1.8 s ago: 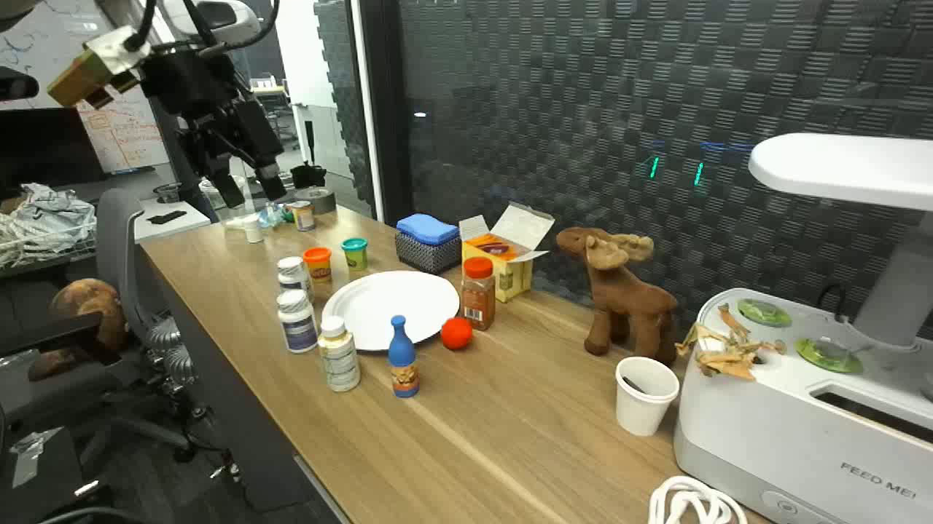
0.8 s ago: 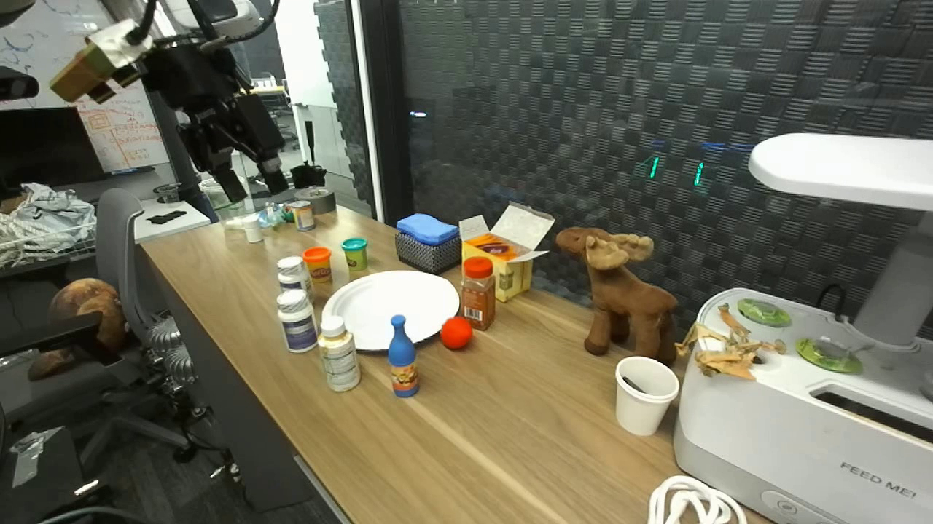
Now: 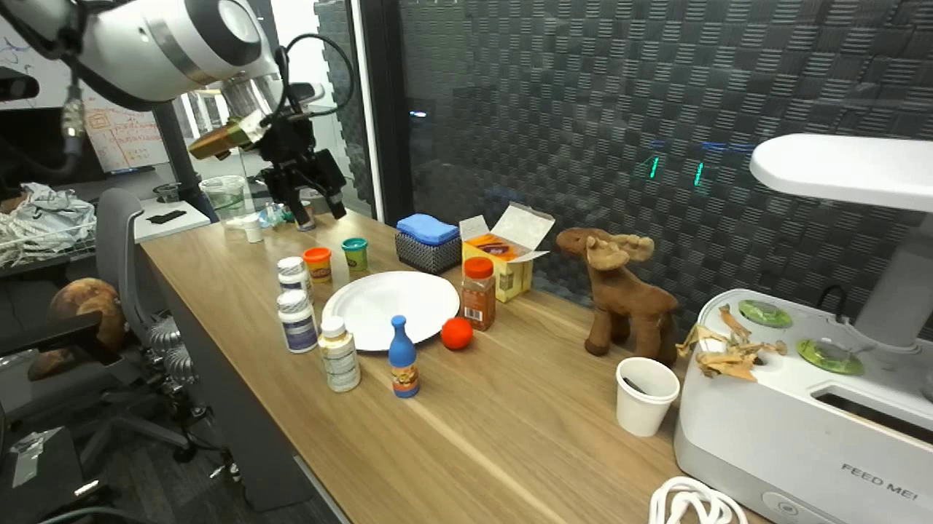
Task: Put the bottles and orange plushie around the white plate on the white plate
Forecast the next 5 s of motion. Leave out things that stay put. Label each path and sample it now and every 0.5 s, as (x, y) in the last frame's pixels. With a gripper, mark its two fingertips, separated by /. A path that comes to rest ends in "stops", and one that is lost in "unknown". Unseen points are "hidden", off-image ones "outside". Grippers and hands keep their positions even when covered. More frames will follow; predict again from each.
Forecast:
green dough tub with teal lid: (356, 253) (356, 253) (355, 253) (355, 253) (356, 251) (372, 233) (397, 233) (417, 270) (420, 276) (408, 258) (404, 271)
gripper: (340, 215)/(305, 221) (364, 228)/(337, 221) (361, 235)/(338, 224) (365, 249)/(343, 239) (367, 253)/(355, 249) (384, 226)/(372, 224) (410, 233)/(399, 229) (429, 272)/(418, 265) (432, 278)/(421, 270) (420, 259)/(409, 251) (414, 274)/(403, 265)

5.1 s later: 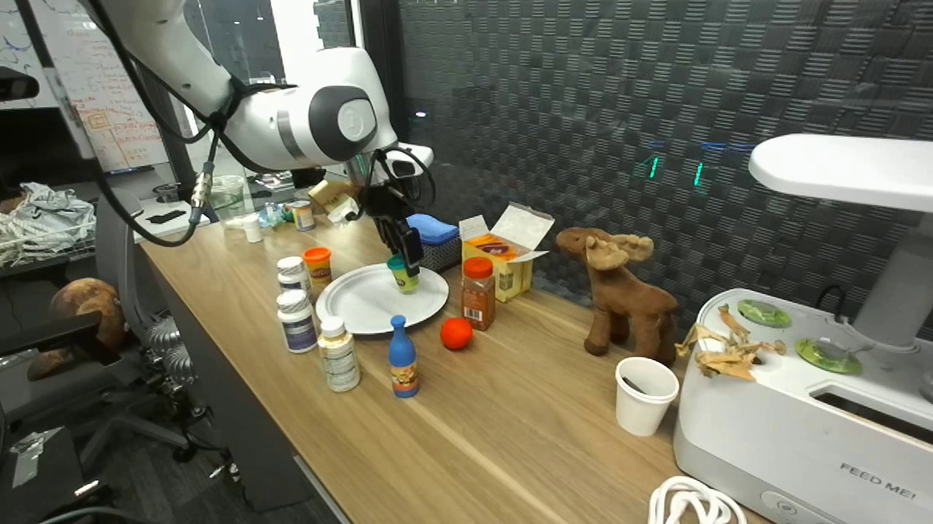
dough tub with orange lid: (318, 265) (318, 265) (318, 265) (318, 265) (318, 265) (318, 265) (318, 265) (320, 261) (334, 242) (356, 243) (367, 261)
gripper: (415, 275)/(403, 266) (416, 277)/(404, 267) (419, 273)/(398, 256) (383, 235)/(361, 223) (316, 244)/(293, 234) (317, 270)/(291, 263) (329, 255)/(302, 251) (327, 262)/(312, 260) (341, 239)/(327, 238) (366, 237)/(352, 238) (375, 253)/(361, 253)

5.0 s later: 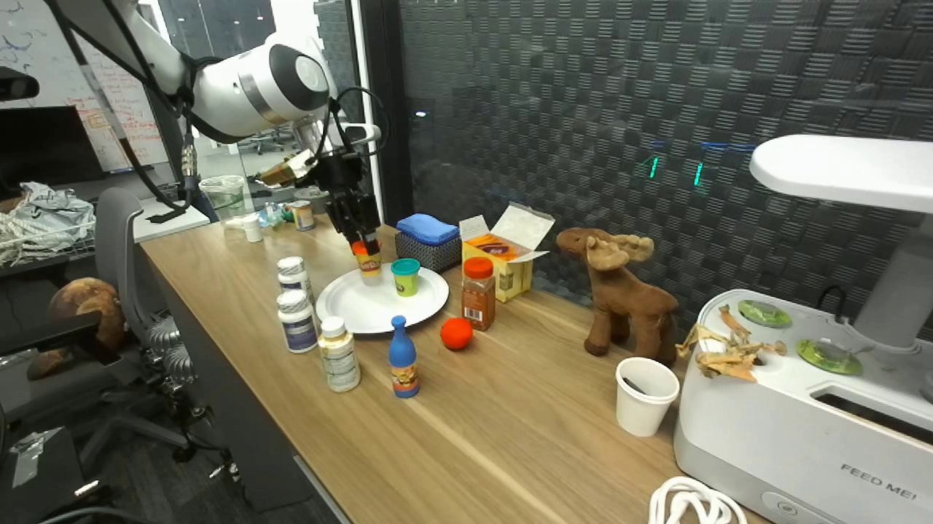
small white pill bottle with purple label: (294, 282) (294, 282) (294, 282) (294, 282) (294, 282) (294, 282) (294, 282) (317, 280) (348, 278) (378, 276) (398, 284)
gripper: (375, 253)/(361, 253) (384, 265)/(371, 264) (386, 263)/(367, 263) (362, 237)/(341, 236) (330, 239)/(313, 232) (301, 270)/(285, 254) (295, 281)/(283, 268) (304, 271)/(295, 263) (326, 258)/(317, 250) (378, 271)/(370, 260) (398, 280)/(391, 268)

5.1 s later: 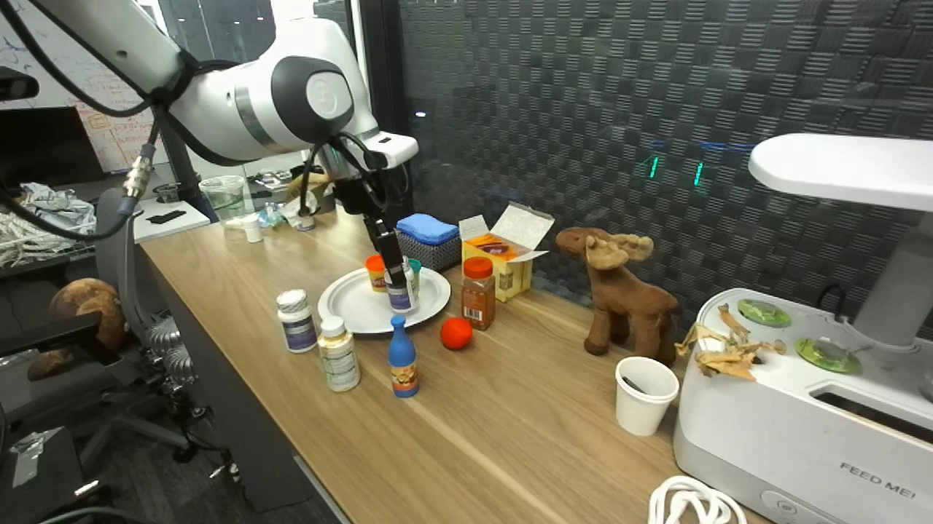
white pill bottle with purple label: (297, 322) (297, 322) (297, 322) (297, 322) (297, 322) (297, 322) (297, 322) (301, 316) (314, 299) (329, 284) (352, 284)
gripper: (400, 283)/(393, 271) (410, 283)/(404, 271) (410, 281)/(402, 265) (382, 263)/(375, 245) (323, 284)/(325, 263) (281, 310)/(291, 284) (283, 312)/(292, 289) (302, 307)/(306, 294) (317, 292)/(320, 279) (332, 260)/(332, 252) (356, 262)/(352, 257)

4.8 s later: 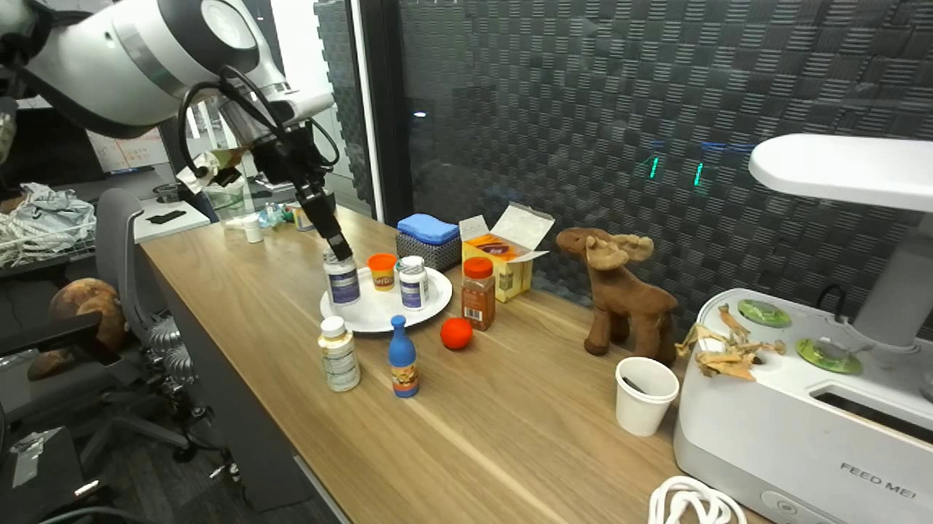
white pill bottle with purple label: (341, 277) (368, 296) (380, 297) (388, 297) stops
spice bottle with red cap: (478, 294) (478, 294) (478, 294) (478, 294) (478, 294) (478, 294) (478, 294) (478, 294) (470, 291) (457, 269) (413, 211)
gripper: (346, 255)/(343, 249) (373, 272)/(366, 268) (388, 276)/(381, 273) (396, 278)/(387, 272) (398, 250)/(382, 242) (437, 261)/(424, 248) (473, 279)/(457, 260) (484, 274)/(469, 255) (474, 283)/(466, 271) (452, 257)/(445, 251) (408, 181)/(402, 183)

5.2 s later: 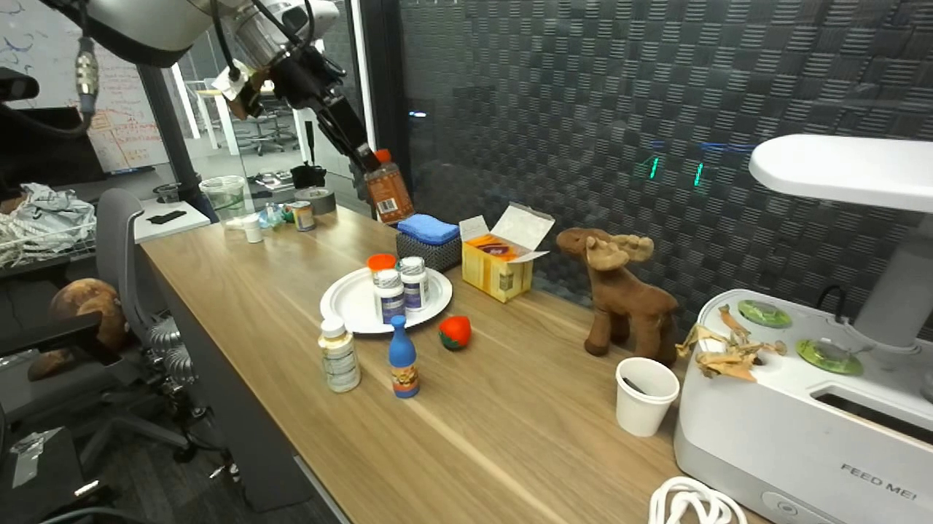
spice bottle with red cap: (386, 189) (358, 215) (356, 251) (361, 277) (377, 279) (386, 276) stops
gripper: (378, 167)/(372, 170) (348, 193)/(341, 194) (346, 248)/(335, 242) (357, 263)/(346, 256) (375, 267)/(364, 259) (383, 263)/(372, 254) (386, 262)/(368, 252) (363, 250)/(348, 238) (313, 304)/(315, 276) (314, 309)/(321, 277) (313, 322)/(325, 287)

